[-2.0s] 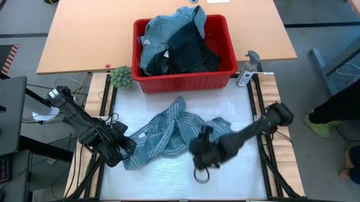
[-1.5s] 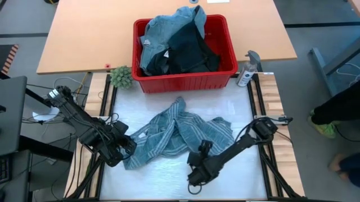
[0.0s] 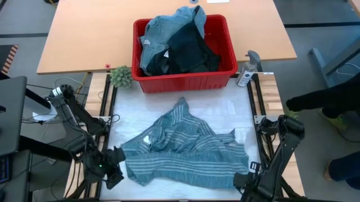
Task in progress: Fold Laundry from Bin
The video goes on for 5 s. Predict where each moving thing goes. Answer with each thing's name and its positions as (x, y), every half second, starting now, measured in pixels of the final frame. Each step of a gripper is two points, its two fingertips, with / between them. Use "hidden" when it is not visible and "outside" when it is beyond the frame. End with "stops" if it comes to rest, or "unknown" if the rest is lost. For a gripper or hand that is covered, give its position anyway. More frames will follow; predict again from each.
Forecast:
blue striped shirt: (186, 153) (186, 153) (186, 153) (186, 153) (186, 153) (186, 149) (185, 143) (183, 141) (180, 141) (178, 143) (176, 145)
robot's left gripper: (123, 176)/(124, 179) (142, 138)/(144, 140) (154, 117)/(158, 122) (155, 117)/(159, 122) (154, 117)/(159, 122) (159, 131)/(163, 137) (163, 145)/(167, 150) (157, 153)/(159, 156) (150, 165)/(151, 166) stops
robot's right gripper: (251, 187)/(252, 181) (222, 152)/(229, 140) (194, 123)/(197, 113) (186, 116)/(190, 108) (181, 116)/(182, 112) (173, 106)/(173, 106) (174, 102)/(174, 102) (169, 95)/(169, 94) (181, 89)/(183, 85) (208, 132)/(208, 120) (219, 143)/(222, 139)

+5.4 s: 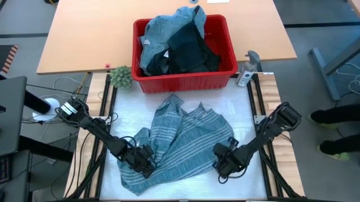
blue striped shirt: (175, 146) (179, 152) (182, 152) (183, 152) (183, 152) (179, 150) stops
robot's left gripper: (152, 166)/(153, 167) (153, 166)/(153, 167) (152, 148)/(153, 149) (151, 159)/(151, 159) (145, 159)/(145, 159) (127, 156)/(127, 156) (133, 145)/(133, 145) (166, 141)/(166, 141) (191, 153)/(191, 153) (199, 159)/(199, 159) (198, 158)/(198, 158)
robot's right gripper: (218, 154)/(218, 154) (231, 176)/(232, 176) (229, 166)/(230, 164) (212, 159)/(213, 159) (213, 159)/(213, 159) (217, 169)/(217, 169) (220, 173)/(221, 173) (211, 139)/(212, 137) (204, 125)/(208, 118) (201, 122)/(204, 116) (199, 128)/(202, 122)

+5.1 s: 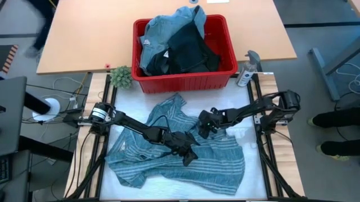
robot's left gripper: (198, 158)/(198, 158) (194, 157)/(194, 157) (193, 159)/(193, 159) (191, 161)/(191, 161) (191, 160)/(191, 160) (192, 159)/(192, 159) stops
robot's right gripper: (199, 126)/(202, 122) (202, 124)/(202, 124) (209, 108)/(209, 108) (207, 132)/(208, 127) (211, 121)/(212, 113) (209, 125)/(205, 119) (212, 122)/(209, 117) (208, 120)/(204, 115) (211, 121)/(207, 117) (215, 121)/(213, 118) (223, 109)/(223, 109)

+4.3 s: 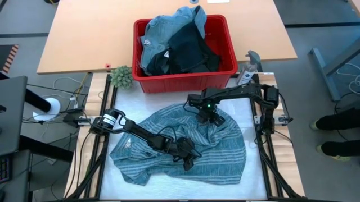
blue striped shirt: (181, 145) (181, 145) (183, 145) (183, 145) (182, 145) (181, 145) (181, 145) (181, 145) (183, 143) (190, 142) (193, 141)
robot's left gripper: (192, 157)/(192, 157) (192, 157)/(192, 157) (192, 158)/(192, 158) (192, 159)/(192, 159) (195, 150)/(195, 150) (195, 127)/(195, 127) (184, 113)/(184, 113) (179, 116)/(179, 116) (159, 110)/(159, 110) (159, 108)/(159, 108) (170, 113)/(170, 113)
robot's right gripper: (212, 122)/(208, 118) (217, 114)/(217, 114) (228, 103)/(228, 102) (224, 100)/(226, 93) (220, 110)/(225, 106) (220, 127)/(220, 127) (224, 131)/(224, 131) (227, 135)/(227, 135) (234, 139)/(234, 139) (247, 140)/(247, 140) (245, 140)/(245, 140)

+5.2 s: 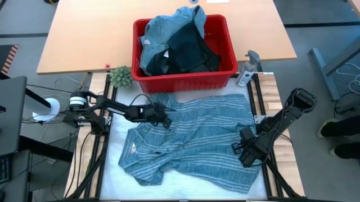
robot's left gripper: (167, 115)/(167, 115) (151, 114)/(151, 114) (159, 109)/(159, 109) (146, 140)/(146, 140) (149, 163)/(149, 163) (145, 162)/(145, 162) (150, 172)/(150, 172) outside (147, 192)/(148, 201) (147, 188)/(148, 196) (148, 190)/(149, 196)
robot's right gripper: (244, 141)/(244, 141) (244, 143)/(244, 143) (233, 150)/(233, 149) (219, 168)/(219, 168) (225, 176)/(225, 176) (242, 182)/(242, 182) (235, 176)/(235, 175) (233, 180)/(235, 173) stops

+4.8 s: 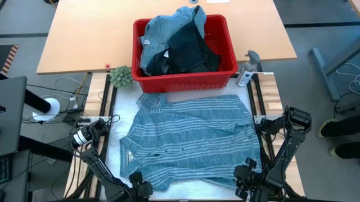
robot's left gripper: (148, 189)/(150, 197) (149, 193)/(149, 193) (145, 199)/(145, 199) (147, 190)/(147, 190) (153, 188)/(153, 188) (144, 201)/outside (136, 188)/(138, 193) (140, 173)/(140, 173) (137, 171)/(137, 171) (128, 154)/(128, 154) (134, 154)/(134, 154)
robot's right gripper: (233, 179)/(236, 172) (231, 173)/(233, 170) (225, 161)/(226, 161) (220, 157)/(220, 157) (221, 158)/(221, 158) (220, 158)/(221, 158) (221, 158)/(221, 158) (221, 158)/(221, 158) (221, 158)/(221, 158) (219, 152)/(219, 152) (213, 146)/(213, 145)

